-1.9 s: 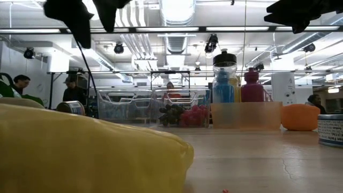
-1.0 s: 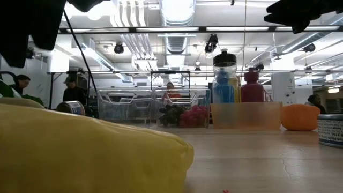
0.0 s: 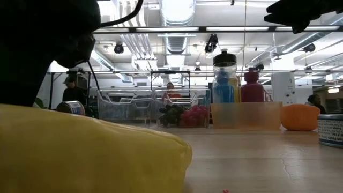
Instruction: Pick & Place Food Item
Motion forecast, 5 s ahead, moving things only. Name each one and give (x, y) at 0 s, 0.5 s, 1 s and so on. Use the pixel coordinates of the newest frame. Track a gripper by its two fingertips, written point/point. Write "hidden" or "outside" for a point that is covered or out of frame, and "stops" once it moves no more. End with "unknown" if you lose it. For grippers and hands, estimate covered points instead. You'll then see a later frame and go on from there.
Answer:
brown kiwi fruit: (13, 121) (12, 121) (12, 113) (38, 80) (108, 70) (153, 66) (163, 73) (173, 79) (178, 87) (180, 95) (181, 110)
robot's left gripper: outside/(9, 134) outside outside (29, 102)/(54, 87) (117, 85)/(135, 72) (161, 66)/(175, 58) (168, 56)/(178, 50) (174, 77)/(184, 72) (178, 98)/(188, 93) (179, 103)/(190, 97) (176, 105)/(193, 96)

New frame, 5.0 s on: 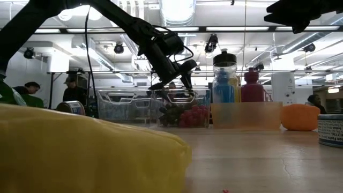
robot's left gripper: (176, 105)/(193, 96) (175, 89)/(191, 79) (171, 49)/(187, 35) (166, 14)/outside outside outside outside (6, 22)/outside outside outside outside

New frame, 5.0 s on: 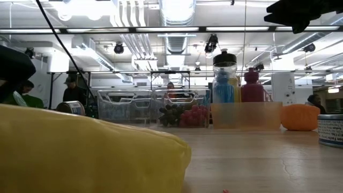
yellow banana: (75, 155) (64, 150) (69, 121) (99, 10) (177, 0) (167, 37) (167, 42) (171, 60) (176, 77) (178, 92) (174, 95)
robot's left gripper: outside outside outside (20, 3)/outside outside (165, 40)/(167, 37) (164, 47)/(166, 44) (170, 69)/(172, 67) (180, 88)/(183, 87) (174, 93)/(177, 91) (170, 96)/(173, 94)

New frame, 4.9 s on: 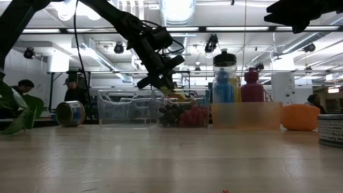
yellow banana: (174, 95) (174, 95) (172, 102) stops
robot's left gripper: (171, 96)/(173, 94) (169, 96)/(173, 94) (167, 97)/(176, 93) (169, 85)/(179, 79) (176, 46)/(183, 39) (152, 20)/(153, 11) (124, 12)/(122, 3) (124, 12)/(122, 3) (124, 13)/(122, 3) (123, 20)/(120, 11) (120, 32)/(116, 25)

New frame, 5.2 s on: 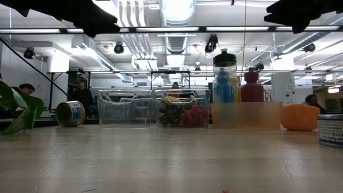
orange fruit: (300, 117) (300, 117) (300, 117) (300, 117) (300, 117) (300, 117) (300, 117) (301, 115) (306, 114) (311, 115) (311, 115)
robot's left gripper: (121, 30)/(117, 22) (120, 31)/(117, 24) (119, 35)/(115, 28) (118, 37)/(114, 30) (116, 41)/(112, 36) (116, 42)/(112, 36) (115, 43)/(111, 38) (114, 46)/(109, 41) stops
robot's right gripper: (267, 12)/(264, 20) (267, 12)/(264, 20) (267, 12)/(264, 20) (269, 11)/(267, 20) (300, 48)/(300, 52) (304, 60)/(312, 65) (296, 83)/(307, 85) (291, 107)/(303, 109) (292, 117)/(305, 118) (295, 117)/(308, 120) (299, 118)/(306, 119)

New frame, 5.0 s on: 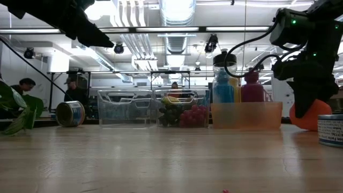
orange fruit: (311, 115) (311, 115) (286, 95) (245, 70) (222, 56) (208, 34) (195, 43) (184, 65) (183, 83) (185, 88) (186, 89)
robot's right gripper: (299, 118)/(306, 119) (300, 118)/(307, 119) (275, 97)/(283, 101) (235, 66)/(242, 73) (210, 57)/(218, 63) (199, 29)/(205, 35) (188, 40)/(194, 45) (177, 63)/(183, 67) (177, 83)/(182, 85) (178, 87)/(184, 90) (178, 88)/(184, 90)

